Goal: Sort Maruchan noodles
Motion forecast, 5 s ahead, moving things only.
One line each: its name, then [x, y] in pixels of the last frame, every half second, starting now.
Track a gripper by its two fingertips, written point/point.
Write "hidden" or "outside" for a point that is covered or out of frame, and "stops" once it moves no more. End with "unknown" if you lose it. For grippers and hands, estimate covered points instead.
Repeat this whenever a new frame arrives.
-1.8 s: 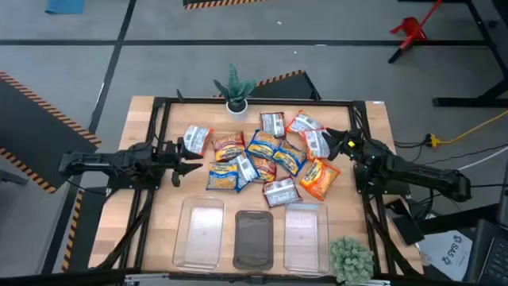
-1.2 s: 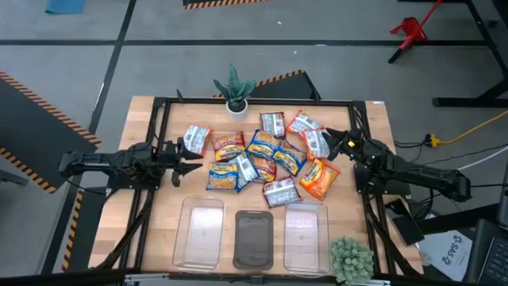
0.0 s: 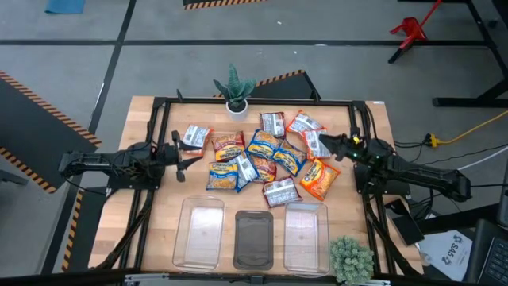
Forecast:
robot's left gripper: [203, 149]/[204, 157] [189, 132]/[187, 137] [169, 112]/[166, 115] [187, 117]/[189, 123] [204, 122]/[207, 129] [200, 126]/[205, 131] [189, 123]/[198, 130] [180, 128]/[191, 132] [183, 139]/[194, 140] [190, 146]/[197, 146] [193, 145]/[195, 145]
robot's right gripper: [319, 137]/[320, 135] [328, 129]/[327, 126] [335, 114]/[336, 110] [316, 115]/[322, 109] [312, 117]/[320, 109] stops

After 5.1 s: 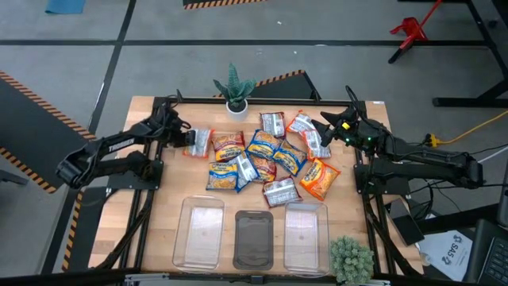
orange noodle packet: [198, 143] [203, 132] [201, 156] [199, 181] [199, 208] [199, 218] [200, 218] [202, 218] [205, 218] stops
robot's left gripper: [193, 144]/[195, 143] [200, 133]/[201, 132] [197, 150]/[197, 151] [195, 175]/[194, 176] [193, 207]/[193, 209] [205, 190]/[206, 192] [194, 214]/[194, 216] [195, 223]/[196, 225] [202, 202]/[202, 204] [206, 212]/[207, 214] [207, 190]/[208, 192]

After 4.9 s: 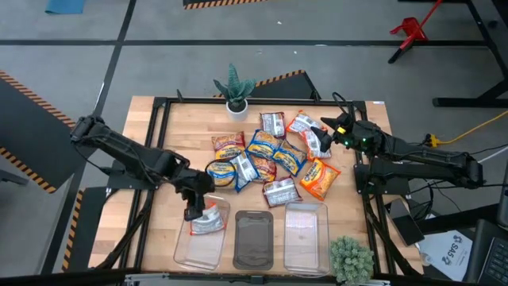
blue and yellow noodle packet: [222, 176] [222, 176] [222, 176] [221, 178] [219, 182] [220, 178] [223, 170] [227, 162] [231, 162] [241, 166] [249, 175]
robot's left gripper: [205, 204]/[205, 206] [211, 161]/[212, 165] [219, 150]/[220, 158] [226, 160]/[226, 167] [225, 170]/[223, 176] [221, 174]/[221, 175] [219, 170]/[219, 170] [228, 155]/[228, 155] [233, 154]/[233, 154] [242, 154]/[242, 154] [246, 171]/[246, 171]

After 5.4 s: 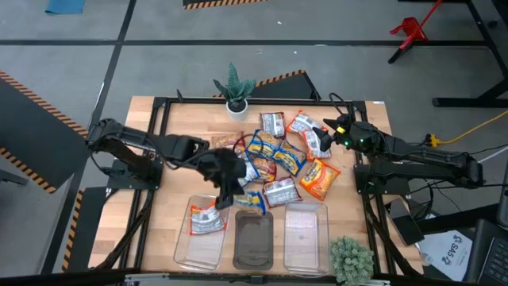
blue and yellow noodle packet: [249, 202] [260, 218] [256, 225] [254, 230] [251, 230] [251, 228] [251, 227] stops
robot's left gripper: [244, 195]/[244, 195] [253, 213]/[253, 213] [252, 221]/[252, 221] [249, 227]/[249, 227] [250, 224]/[250, 225] [248, 214]/[249, 219] [239, 224]/[239, 224] [233, 216]/[233, 217] [228, 212]/[228, 212] stops
robot's right gripper: [313, 127]/[323, 120] [313, 129]/[324, 122] [315, 131]/[325, 124] [314, 131]/[325, 124] [314, 131]/[325, 124] [314, 131]/[325, 124] [308, 141]/[314, 132] [284, 177]/[286, 163] [257, 213]/[256, 201] [251, 226]/[249, 215] [252, 229]/[251, 217]

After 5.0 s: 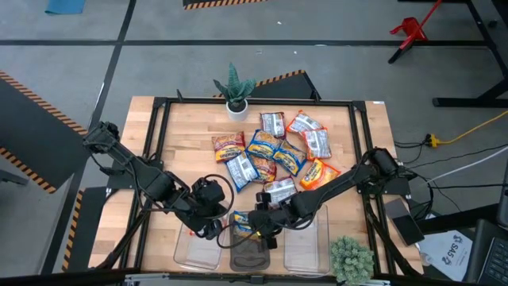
dark gray plastic container: [249, 241] [251, 243] [253, 245] [256, 247] [256, 241] [257, 234] stops
robot's left gripper: [226, 211]/[226, 211] [227, 210]/[227, 210] [227, 208]/[227, 208] [226, 206]/[226, 206] [227, 201]/[227, 201] [228, 192]/[228, 192] [228, 192]/[228, 192] [228, 192]/[228, 192] [228, 193]/[228, 193] [239, 170]/[240, 176] [247, 146]/[248, 155]
robot's right gripper: [252, 229]/[251, 217] [253, 225]/[253, 225] [257, 236]/[257, 236] [254, 225]/[254, 225] [256, 218]/[254, 207] [249, 212]/[247, 201] [255, 207]/[255, 207] [258, 214]/[258, 212] [255, 212]/[255, 207] [281, 181]/[281, 171] [311, 143]/[314, 132]

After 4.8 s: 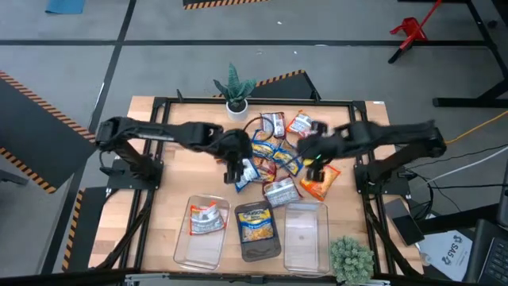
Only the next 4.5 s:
robot's left gripper: [246, 158]/[246, 167] [246, 142]/[246, 149] [248, 154]/[246, 161] [249, 154]/[244, 165] [254, 159]/[248, 169] [250, 160]/[243, 170] [249, 163]/[242, 172] [245, 163]/[241, 168] [246, 162]/[246, 162] [248, 149]/[248, 149]
robot's right gripper: [302, 158]/[303, 147] [328, 132]/[331, 121] [344, 134]/[349, 124] [336, 142]/[341, 134] [333, 142]/[338, 134] [333, 142]/[338, 134] [333, 142]/[338, 134] [333, 141]/[338, 133] [333, 140]/[338, 132] [321, 138]/[326, 130]

